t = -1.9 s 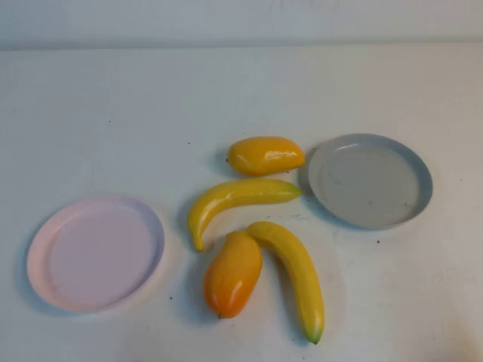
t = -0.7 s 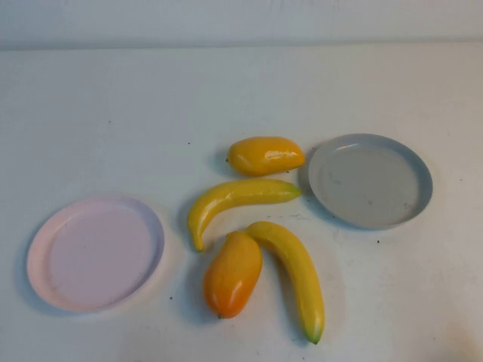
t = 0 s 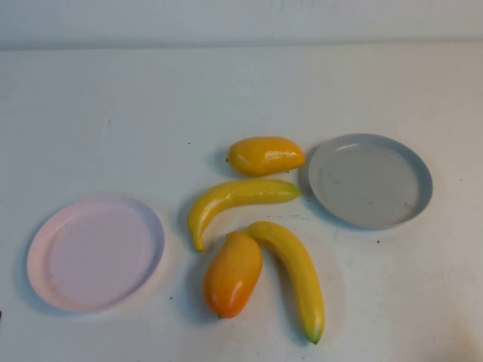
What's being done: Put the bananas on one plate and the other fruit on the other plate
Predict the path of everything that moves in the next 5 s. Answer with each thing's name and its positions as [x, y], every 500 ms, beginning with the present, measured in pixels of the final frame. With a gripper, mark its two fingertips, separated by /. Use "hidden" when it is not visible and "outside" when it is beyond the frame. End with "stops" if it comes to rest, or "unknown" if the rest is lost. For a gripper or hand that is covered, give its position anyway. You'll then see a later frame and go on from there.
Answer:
orange-yellow mango: [232, 275] [232, 275] [232, 275] [232, 275] [232, 275] [232, 275] [232, 275] [230, 273] [205, 253] [100, 237] [82, 240]
robot's left gripper: outside [6, 300]/[6, 300] [60, 253]/[60, 253] [168, 236]/[168, 236] [239, 242]/[239, 242] [228, 241]/[252, 257] [219, 253]/[262, 281] [221, 259]/[259, 287] [207, 222]/[244, 245] [72, 214]/[113, 225] [64, 224]/[111, 236]

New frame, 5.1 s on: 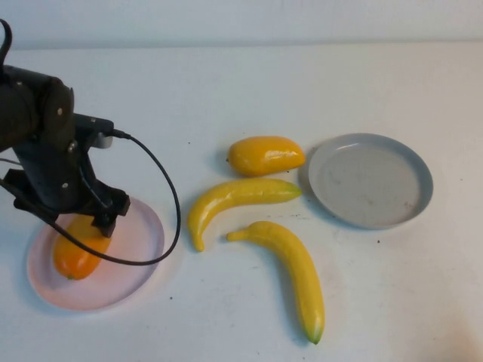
yellow mango: [265, 155] [265, 155] [265, 155] [265, 155] [266, 155] [257, 132] [152, 170] [129, 236] [131, 250] [131, 257] [131, 257]
robot's left gripper: [62, 221]/[110, 232] [207, 104]/[229, 142] [255, 117]/[265, 155] [262, 130]/[273, 165] [265, 148]/[275, 177] [253, 126]/[268, 153] [139, 171]/[176, 187] [113, 241]/[152, 253] [113, 247]/[159, 261] [97, 219]/[122, 225] [61, 251]/[62, 251]

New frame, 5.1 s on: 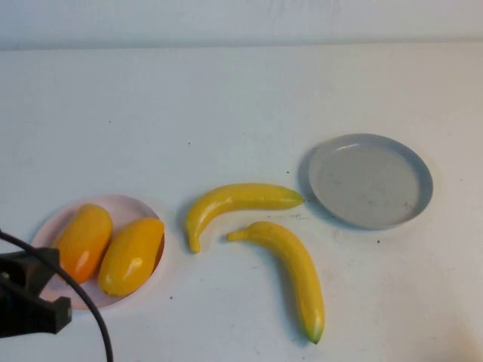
robot's left gripper: [54, 261]/[54, 261] [14, 224]/[14, 224] outside outside outside stops
robot's right gripper: outside outside outside outside outside outside outside outside [424, 265]/[424, 265] [274, 262]/[303, 250] [287, 271]/[316, 257]

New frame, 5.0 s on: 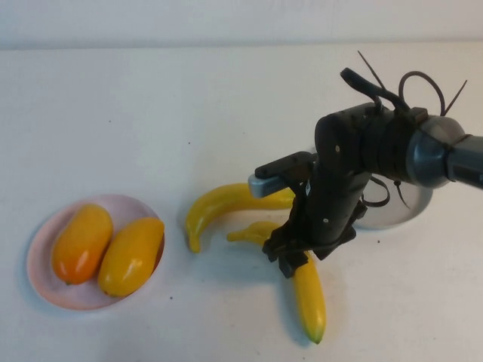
yellow banana: [237, 204] [237, 204] [237, 204] [237, 204] [237, 204] [237, 204] [235, 202] [256, 182] [312, 143] [340, 174] [342, 170]
yellow banana: [294, 270] [285, 250] [378, 164] [382, 170] stops
robot's right gripper: [287, 271]/[316, 257] [278, 251]/[299, 241] [377, 169]/[400, 169] [377, 168]/[403, 169] [323, 158]/[344, 145] [260, 198]/[264, 171] [259, 212]/[263, 183] [254, 188]/[264, 173] [320, 168]/[343, 169] [344, 189]/[372, 193] [362, 182]/[387, 184]

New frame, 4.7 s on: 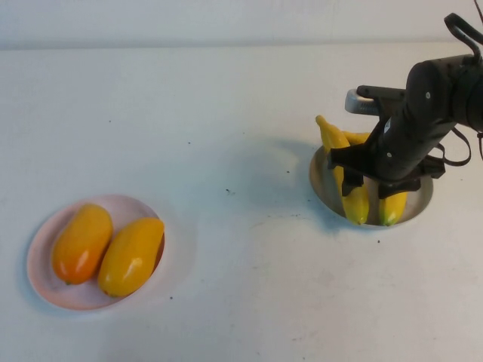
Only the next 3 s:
robot's right gripper: [346, 190]/[377, 193] [398, 186]/[403, 186] outside outside outside outside outside

